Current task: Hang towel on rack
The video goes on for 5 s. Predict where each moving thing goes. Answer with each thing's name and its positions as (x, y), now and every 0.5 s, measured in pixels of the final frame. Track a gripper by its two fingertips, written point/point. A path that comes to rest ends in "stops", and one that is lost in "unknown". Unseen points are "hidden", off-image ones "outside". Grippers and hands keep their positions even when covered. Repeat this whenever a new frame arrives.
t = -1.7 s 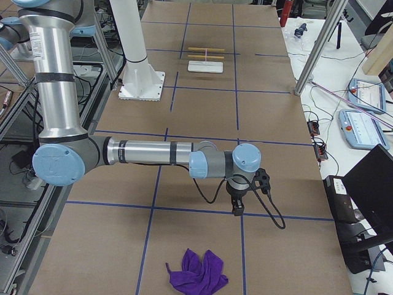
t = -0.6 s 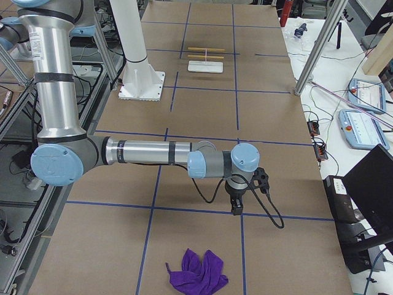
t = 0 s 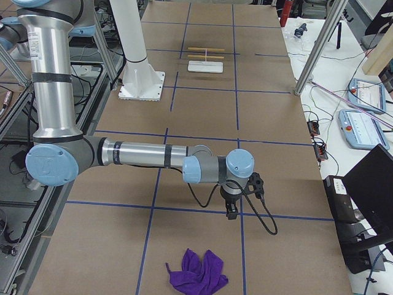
purple towel: (198, 274) (198, 274) (198, 274) (198, 274) (198, 274) (198, 274) (198, 274) (199, 273) (199, 272) (204, 261) (216, 222)
robot's right gripper: (225, 193)/(229, 215) (223, 193)/(227, 215) (219, 196)/(223, 217) (206, 222)/(209, 243) (192, 234)/(194, 254) (185, 241)/(186, 260) (187, 240)/(189, 258) (187, 245)/(189, 261) (189, 250)/(189, 254) (198, 239)/(198, 240) (213, 197)/(213, 197)

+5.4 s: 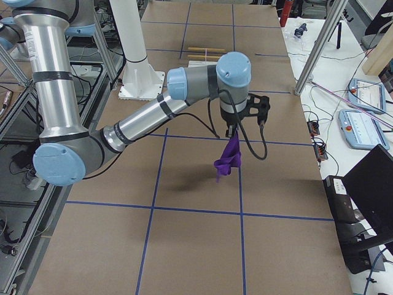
purple towel: (229, 157) (226, 129) (223, 100) (221, 75) (220, 69) (218, 64) stops
robot's left gripper: outside outside (237, 7)/(236, 9) (234, 26)/(238, 24) (227, 36)/(235, 32) (219, 42)/(228, 39) (215, 43)/(224, 41) (214, 44)/(222, 41) (218, 44)/(218, 43) stops
robot's right gripper: (232, 134)/(232, 134) (237, 83)/(237, 83) (226, 59)/(226, 59) (219, 47)/(219, 47) (218, 39)/(218, 39) (217, 36)/(216, 37) (215, 36)/(215, 37) (214, 36)/(214, 37) (214, 36)/(214, 37) (215, 35)/(214, 38) (212, 32)/(211, 38)

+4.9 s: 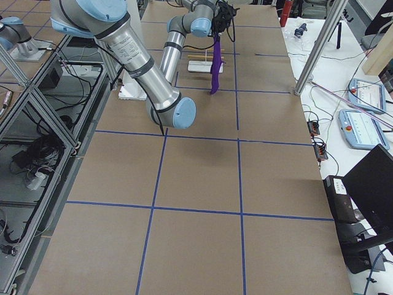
purple towel: (216, 64) (216, 62) (214, 62) (210, 63) (208, 61) (207, 59) (207, 58) (207, 57) hidden hidden (208, 57)
robot's left gripper: (217, 42)/(217, 42) (218, 41)/(218, 41) (213, 36)/(213, 36) (205, 33)/(205, 33) (205, 29)/(205, 29) (206, 28)/(206, 28) (207, 32)/(207, 32) (210, 34)/(211, 35) (211, 32)/(212, 34) (217, 23)/(214, 26) (223, 5)/(219, 10)
robot's right gripper: (214, 33)/(213, 37) (209, 34)/(207, 44) (216, 43)/(212, 56) (221, 53)/(216, 69) (221, 54)/(216, 70) (221, 55)/(217, 71) (222, 55)/(218, 72) (224, 57)/(218, 73) (226, 67)/(221, 84) (224, 112)/(224, 129) (224, 160)/(229, 179)

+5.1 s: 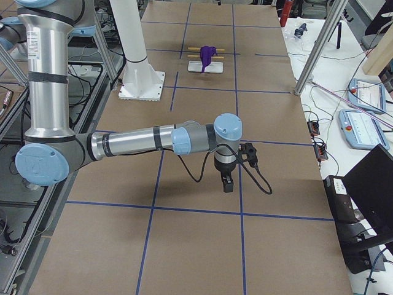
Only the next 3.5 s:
robot's left gripper: outside/(220, 5) outside outside outside outside stops
robot's right gripper: (222, 169)/(227, 188) (217, 176)/(221, 197) (216, 178)/(217, 198) (218, 176)/(219, 197) (219, 174)/(220, 194) (217, 177)/(218, 197) stops

